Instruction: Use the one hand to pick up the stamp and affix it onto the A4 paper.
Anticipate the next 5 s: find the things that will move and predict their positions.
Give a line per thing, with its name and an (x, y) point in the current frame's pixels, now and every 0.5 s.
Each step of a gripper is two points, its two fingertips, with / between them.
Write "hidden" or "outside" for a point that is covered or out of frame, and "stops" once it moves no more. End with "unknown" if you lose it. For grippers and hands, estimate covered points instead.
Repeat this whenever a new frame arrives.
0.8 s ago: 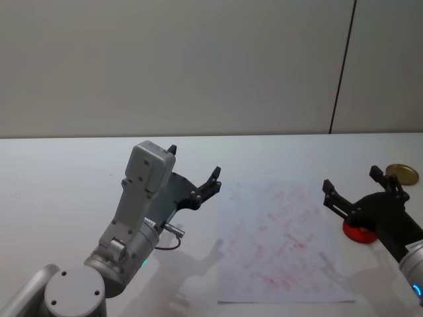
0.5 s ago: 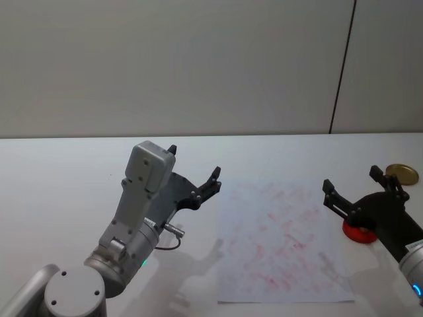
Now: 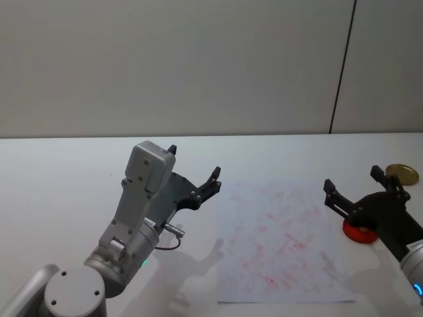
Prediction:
wooden block stamp: (362, 217) (362, 217) (362, 217) (362, 217) (362, 217) (362, 217) (361, 214) (341, 210) (308, 208) (276, 205) (265, 215)
robot's right gripper: (326, 184)/(369, 170) (340, 194)/(382, 181) (347, 210)/(387, 196) (344, 216)/(382, 203) (338, 220)/(374, 207) (342, 218)/(365, 209) (352, 213)/(360, 210) (337, 200)/(345, 197) (288, 198)/(296, 193) (261, 204)/(268, 199) (255, 216)/(262, 212)

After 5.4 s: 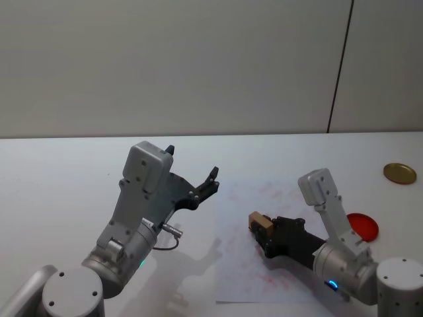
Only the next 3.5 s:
wooden block stamp: (260, 226) (264, 225) (267, 223) (295, 206) (323, 190) (343, 199) (362, 209) (367, 214)
robot's right gripper: (253, 226)/(260, 221) (254, 228)/(261, 223) (258, 222)/(265, 218) (278, 192)/(286, 188) (313, 189)/(321, 185) (342, 203)/(350, 199) (355, 209)/(364, 205) (358, 212)/(366, 209)

